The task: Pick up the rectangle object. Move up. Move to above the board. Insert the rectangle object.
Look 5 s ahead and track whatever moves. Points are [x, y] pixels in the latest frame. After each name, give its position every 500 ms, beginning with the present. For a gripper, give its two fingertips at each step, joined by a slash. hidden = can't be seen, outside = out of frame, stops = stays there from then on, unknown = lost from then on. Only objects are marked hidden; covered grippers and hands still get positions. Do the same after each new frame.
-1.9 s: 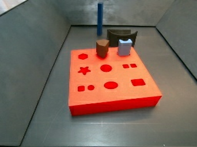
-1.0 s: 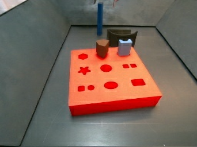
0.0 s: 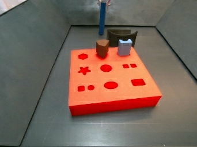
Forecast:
dark blue rectangular peg: [102, 18] [101, 16] [100, 13] [100, 9] [101, 4] [102, 0] [101, 1] [98, 2] [96, 3] [101, 4] [107, 6]
gripper: [108, 12]/[100, 11] [107, 11]/[99, 10] [105, 9]/[98, 8] outside outside outside outside outside outside outside outside

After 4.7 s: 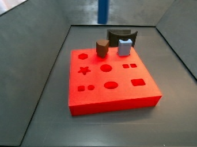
dark blue rectangular peg: [104, 5] [109, 7] [115, 10] [124, 13] [134, 17] [142, 29] [149, 42] [152, 50] [148, 55] stops
gripper: outside outside outside outside outside [153, 24]/[144, 18] [164, 42]/[155, 34] [163, 49]/[154, 40] [158, 53]/[150, 44] stops

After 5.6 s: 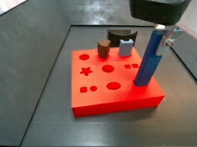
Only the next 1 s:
dark blue rectangular peg: [151, 57] [151, 61] [148, 65]
gripper: [162, 56]/[154, 47] [160, 61]/[152, 52] [157, 66]/[149, 57]

